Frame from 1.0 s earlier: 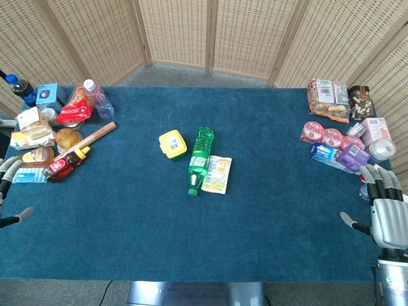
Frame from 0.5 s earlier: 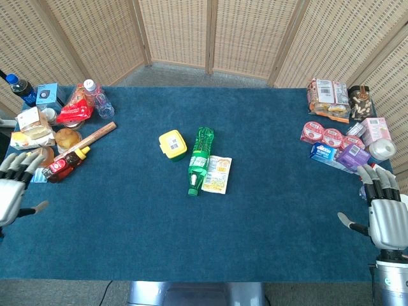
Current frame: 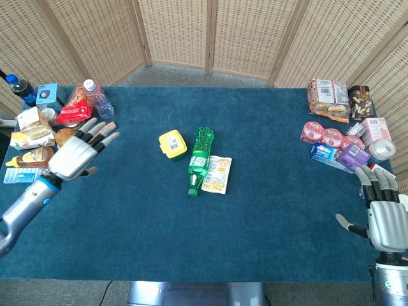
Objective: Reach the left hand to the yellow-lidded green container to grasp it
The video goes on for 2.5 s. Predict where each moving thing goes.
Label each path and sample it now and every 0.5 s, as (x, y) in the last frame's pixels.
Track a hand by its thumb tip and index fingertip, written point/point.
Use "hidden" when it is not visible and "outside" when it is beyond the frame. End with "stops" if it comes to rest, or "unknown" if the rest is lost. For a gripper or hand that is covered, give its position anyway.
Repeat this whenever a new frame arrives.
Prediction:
yellow-lidded green container: (173, 145) (173, 145) (173, 145) (173, 146) (172, 146) (169, 138)
left hand: (98, 169)/(119, 134) (131, 154)/(157, 129) (154, 151)/(177, 130) (168, 153)/(186, 134) (167, 153)/(184, 136) (163, 145)/(182, 126)

